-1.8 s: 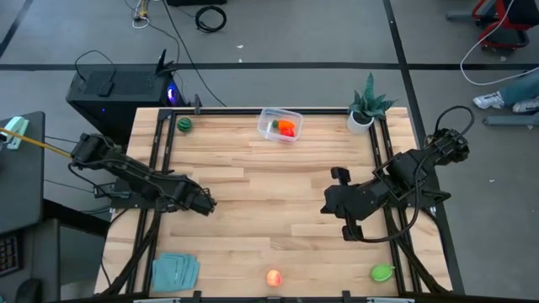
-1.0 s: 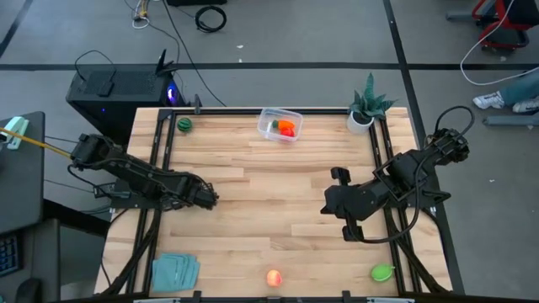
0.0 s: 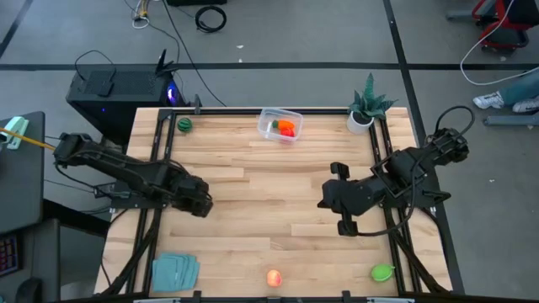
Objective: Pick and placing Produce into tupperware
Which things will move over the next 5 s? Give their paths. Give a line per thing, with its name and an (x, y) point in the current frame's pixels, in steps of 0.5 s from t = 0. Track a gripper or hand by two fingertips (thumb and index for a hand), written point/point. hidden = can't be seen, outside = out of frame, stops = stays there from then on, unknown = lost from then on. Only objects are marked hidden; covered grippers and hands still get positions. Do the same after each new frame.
light green toy cucumber: hidden hidden (191, 194) (191, 194) (191, 194) (190, 195) (190, 196) (193, 192) (212, 172) (231, 151) (251, 128)
robot's left gripper: (193, 212)/(203, 216) (181, 196)/(187, 205) (182, 193)/(187, 202) (183, 194)/(188, 202) (184, 187)/(190, 200) (189, 184)/(196, 202) (190, 186)/(197, 204) (194, 191)/(197, 200) (196, 190)/(199, 199) (222, 173)/(226, 182) (259, 118)/(265, 126)
robot's right gripper: (319, 206)/(319, 206) (307, 196)/(307, 195) (303, 189)/(303, 188) stops

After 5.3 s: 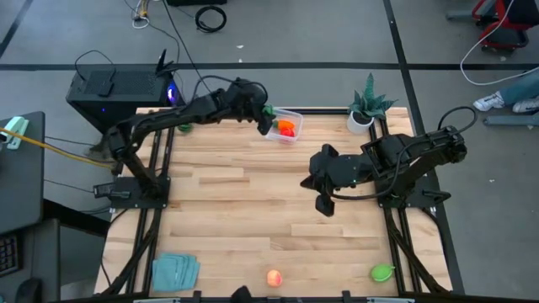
light green toy cucumber: (264, 111) (269, 114) (268, 116) (269, 125) hidden (271, 130) stops
robot's left gripper: (269, 109)/(275, 116) (274, 113)/(280, 119) (271, 116)/(278, 122) (270, 118)/(278, 125) (268, 112)/(276, 120) (246, 112)/(251, 121) (207, 129)/(210, 131) (203, 150)/(204, 151) (198, 179)/(198, 179) (193, 200)/(192, 200) (199, 204)/(199, 205)
robot's right gripper: (301, 184)/(301, 183) (298, 149)/(298, 149) (298, 147)/(298, 146) (298, 147)/(298, 146) (305, 145)/(305, 144) (325, 162)/(325, 162) (327, 176)/(327, 175) (325, 209)/(325, 208) (302, 244)/(302, 244) (290, 261)/(290, 260) (289, 262)/(287, 254)

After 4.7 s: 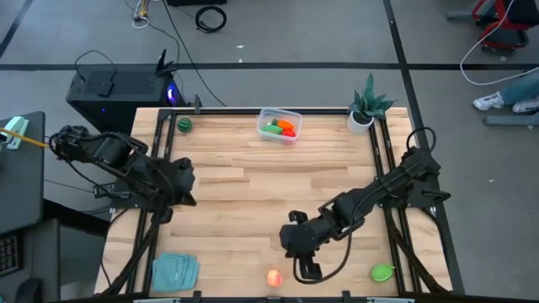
toy peach: (274, 278) (274, 278) (274, 278) (274, 278) hidden hidden hidden hidden (275, 279) (271, 279) (263, 274)
robot's right gripper: (288, 259)/(288, 258) (283, 264)/(279, 248) (281, 273)/(275, 251) (280, 287)/(270, 269) (281, 290)/(269, 275) (280, 287)/(267, 276) (281, 288)/(267, 278) (286, 281)/(272, 271) (283, 283)/(271, 274) (277, 284)/(266, 273) (269, 280)/(261, 266)

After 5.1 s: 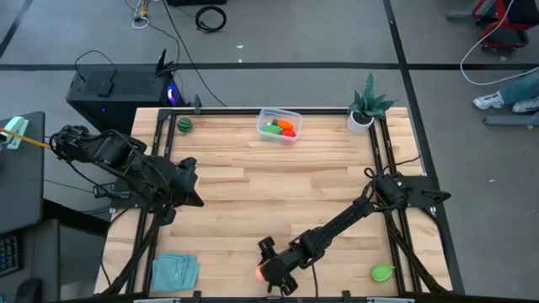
toy peach: (262, 273) (248, 251) (239, 210) (253, 149) hidden (285, 120) (286, 121) (289, 121) stops
robot's left gripper: (203, 204)/(202, 206) (203, 204)/(202, 206) (203, 204)/(202, 206) (207, 195)/(207, 196) (218, 178)/(218, 179) (220, 167)/(221, 168) (221, 163)/(221, 164) (221, 162)/(221, 163) (214, 134)/(214, 134) (189, 113)/(189, 113) (185, 109)/(189, 109)
robot's right gripper: (266, 279)/(259, 265) (251, 259)/(249, 244) (240, 220)/(241, 205) (250, 158)/(258, 145) (276, 128)/(284, 118) (282, 126)/(291, 118) (284, 129)/(294, 122) (283, 129)/(296, 122) (287, 124)/(296, 118) (295, 127)/(295, 126) (296, 130)/(296, 130)

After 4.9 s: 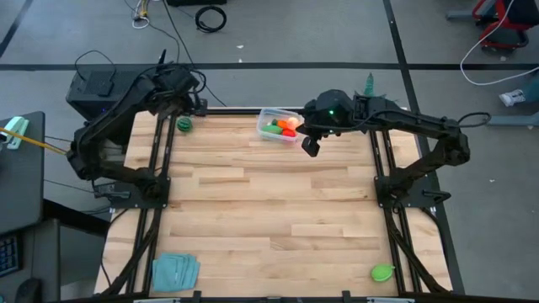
human hand: outside outside outside (176, 300)/(180, 293) (178, 296)/(180, 285) (178, 292)/(189, 276) (182, 283)/(192, 266) (180, 278)/(191, 263) (173, 287)/(188, 270) (169, 295)/(188, 275) (172, 295)/(193, 274)
robot's left gripper: (187, 109)/(188, 109) (173, 112)/(184, 112) (171, 114)/(183, 113) (172, 118)/(182, 117) (173, 119)/(185, 114) (172, 122)/(189, 115) (178, 127)/(191, 118) (178, 130)/(191, 122) (176, 131)/(190, 123) (176, 129)/(191, 121) (178, 133)/(192, 126)

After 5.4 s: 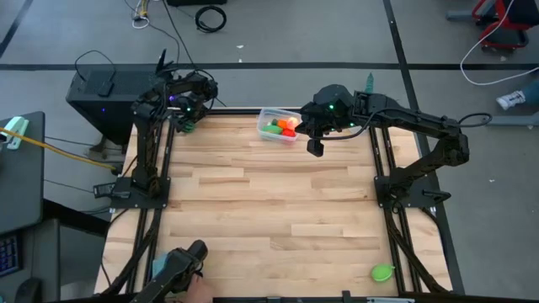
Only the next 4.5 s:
small striped toy watermelon: (187, 125) (184, 126) (182, 124) (181, 123) (182, 123) (186, 124) (195, 126) (204, 119) (221, 113) (243, 111)
human hand: (174, 295)/(195, 275) (173, 296)/(193, 274) (169, 297)/(191, 273) (167, 297)/(190, 272) (167, 298)/(190, 273) (174, 298)/(195, 278) (188, 299)/(206, 284) (199, 300)/(215, 285) outside outside
robot's left gripper: (179, 134)/(192, 126) (179, 135)/(192, 128) (175, 130)/(188, 123) (174, 129)/(186, 121) (175, 127)/(184, 122) (178, 127)/(189, 123) (188, 127)/(199, 123) (196, 124)/(207, 119) (217, 105)/(228, 98) (241, 108)/(253, 101)

